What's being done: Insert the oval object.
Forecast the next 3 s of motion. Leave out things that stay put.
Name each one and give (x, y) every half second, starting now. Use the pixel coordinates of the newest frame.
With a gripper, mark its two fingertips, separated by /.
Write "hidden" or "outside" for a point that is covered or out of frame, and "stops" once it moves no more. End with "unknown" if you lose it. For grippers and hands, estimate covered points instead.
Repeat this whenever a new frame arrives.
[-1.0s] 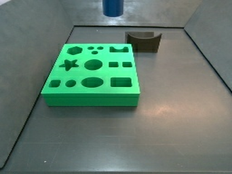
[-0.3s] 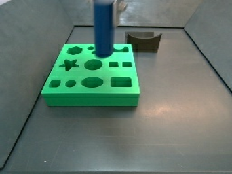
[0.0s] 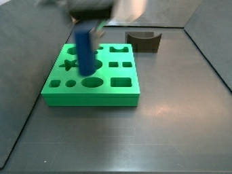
blue oval peg: (86, 49) (74, 54) (87, 56) (93, 63) (90, 64) (89, 67) (98, 78)
green board with shaped holes: (92, 75) (92, 75) (92, 75) (92, 75) (92, 75) (91, 76) (98, 78)
robot gripper: (95, 49)/(76, 42) (83, 55)/(67, 46) (95, 59)/(79, 50) (96, 68)/(89, 56) (91, 69)/(90, 57) (88, 74)/(89, 61) (98, 85)/(98, 72)

